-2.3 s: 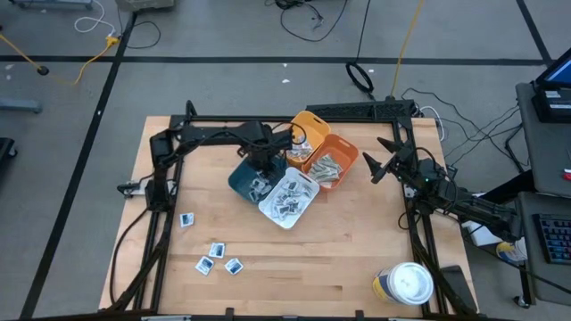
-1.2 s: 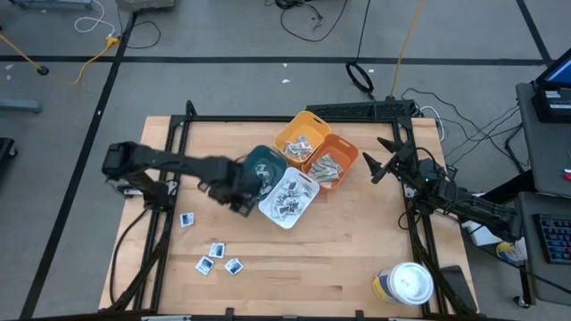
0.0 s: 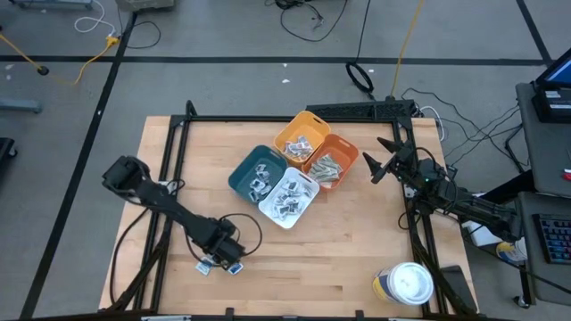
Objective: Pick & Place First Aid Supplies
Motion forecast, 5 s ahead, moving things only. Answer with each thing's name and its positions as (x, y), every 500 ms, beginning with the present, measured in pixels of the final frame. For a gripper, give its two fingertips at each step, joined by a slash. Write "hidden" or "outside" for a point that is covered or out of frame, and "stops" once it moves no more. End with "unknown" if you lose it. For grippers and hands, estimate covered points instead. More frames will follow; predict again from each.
robot's left gripper: (211, 245)/(219, 253) (214, 250)/(216, 253) (214, 249)/(214, 250) (208, 239)/(208, 240) (236, 199)/(236, 199) (251, 176)/(251, 176) (258, 179)/(258, 179) (256, 175)/(265, 180) (252, 171)/(265, 173) (251, 202)/(264, 206) (235, 243)/(249, 249)

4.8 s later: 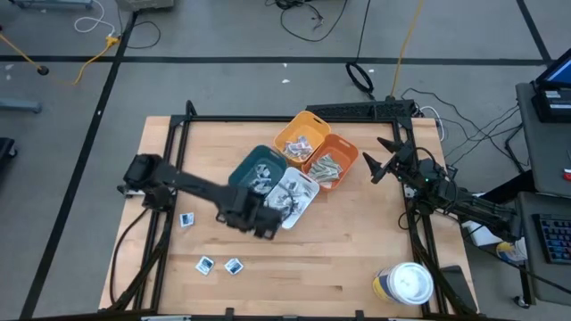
blue and white wipe packet: (234, 266) hidden hidden hidden hidden hidden hidden (246, 181) (256, 184) (257, 183) hidden
robot's left gripper: (243, 226)/(256, 231) (227, 262)/(241, 267) (227, 264)/(240, 270) (233, 266)/(239, 270) (229, 261)/(229, 261) (229, 237)/(229, 237) (241, 193)/(241, 193) (247, 180)/(247, 180) (259, 182)/(261, 183) (252, 176)/(263, 182) (249, 176)/(255, 187)

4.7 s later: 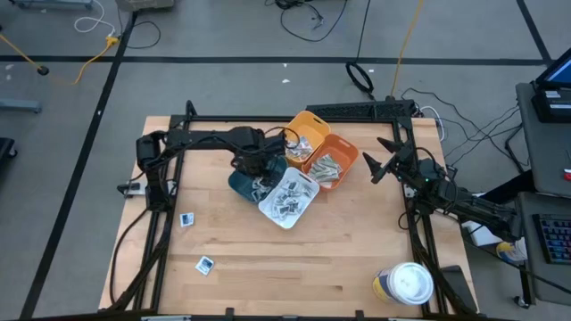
robot's left gripper: (254, 179)/(265, 186) (247, 179)/(252, 190) (247, 187)/(252, 196) (249, 193)/(253, 203) (242, 181)/(251, 188) (227, 204)/(238, 209) (202, 244)/(214, 250) (194, 260)/(206, 266) (199, 261)/(209, 268) (204, 266)/(205, 266) (197, 251)/(197, 251)

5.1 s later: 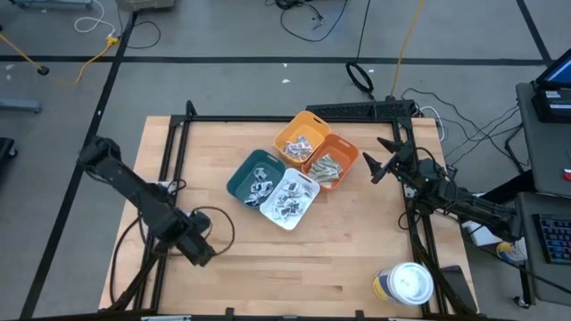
blue and white wipe packet: hidden hidden (249, 175) (253, 177) (258, 180) (260, 182) (260, 182) (260, 182) (260, 182) stops
robot's left gripper: (195, 248)/(195, 248) (215, 218)/(215, 218) (244, 177)/(244, 177) (252, 179)/(252, 179) (254, 179)/(260, 183) (248, 173)/(264, 178) (220, 191)/(236, 194) (196, 206)/(211, 209) (188, 215)/(202, 219) (185, 218)/(196, 223) (189, 223)/(190, 223)

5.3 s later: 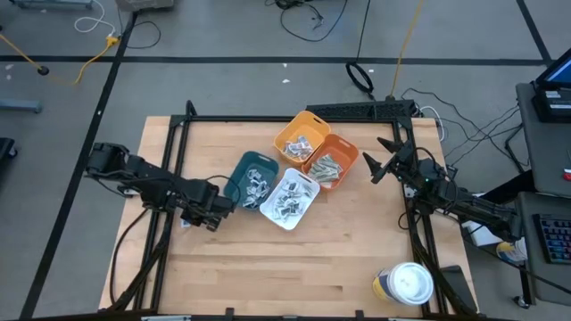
blue and white wipe packet: (187, 220) (200, 215) (212, 201) (237, 179) (248, 175) (253, 179) stops
robot's left gripper: (190, 223)/(190, 223) (201, 214)/(201, 214) (215, 200)/(215, 200) (238, 176)/(238, 176) (249, 171)/(249, 171) (256, 177)/(256, 177) (252, 173)/(263, 178) (261, 155)/(271, 171) (225, 138)/(234, 149) (219, 149)/(225, 164) (217, 150)/(223, 165)

